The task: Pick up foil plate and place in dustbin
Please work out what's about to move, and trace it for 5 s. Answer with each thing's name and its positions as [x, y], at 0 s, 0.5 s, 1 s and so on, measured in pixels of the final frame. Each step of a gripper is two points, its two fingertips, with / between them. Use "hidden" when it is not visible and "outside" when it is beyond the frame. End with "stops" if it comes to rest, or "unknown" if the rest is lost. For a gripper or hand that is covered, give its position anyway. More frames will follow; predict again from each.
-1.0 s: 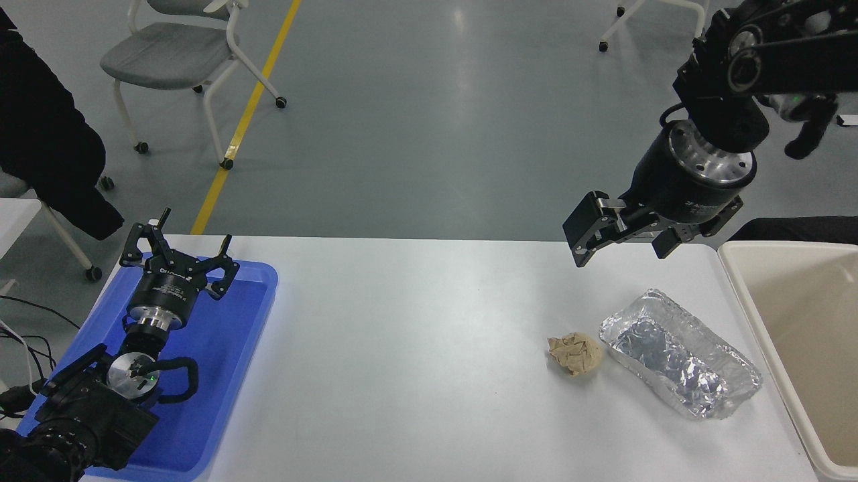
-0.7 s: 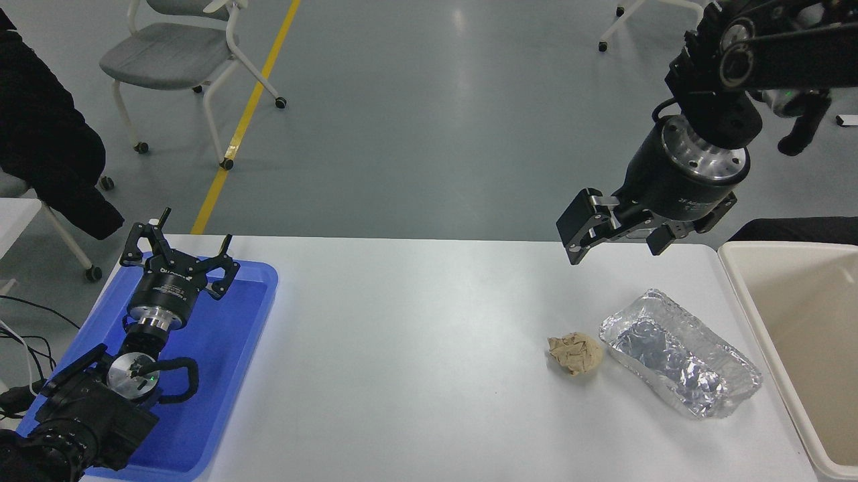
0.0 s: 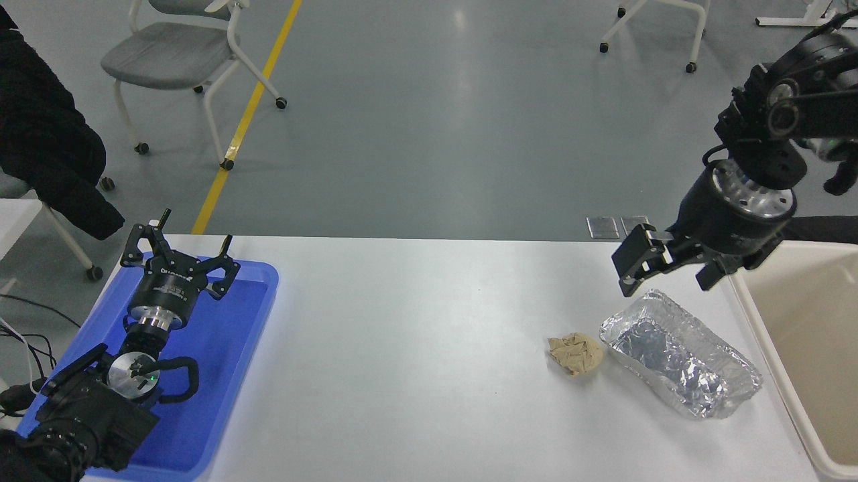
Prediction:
silver foil tray: [680, 355] [680, 355] [680, 355] [680, 355] [675, 356] [676, 348] [703, 314] [746, 275] [777, 255] [844, 254] [844, 314]
robot's right gripper: [641, 292]/[713, 287] [696, 310]/[759, 309] [681, 325]/[737, 328] [677, 330]/[723, 337] [698, 340]/[698, 340] [702, 331]/[702, 331] [730, 295]/[730, 295] [790, 237]/[790, 237] [819, 226]/[819, 226] outside outside

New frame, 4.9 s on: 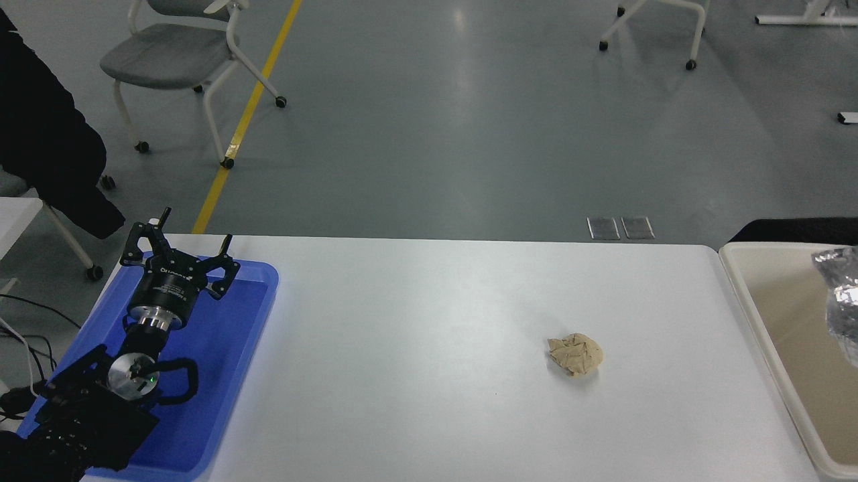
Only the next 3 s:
silver foil tray: [850, 303] [831, 344] [820, 381] hidden hidden hidden hidden
robot's right gripper: outside outside [853, 337]/outside [804, 285]/outside [725, 250]/[793, 247] [662, 223]/[732, 215] [613, 217]/[684, 202]

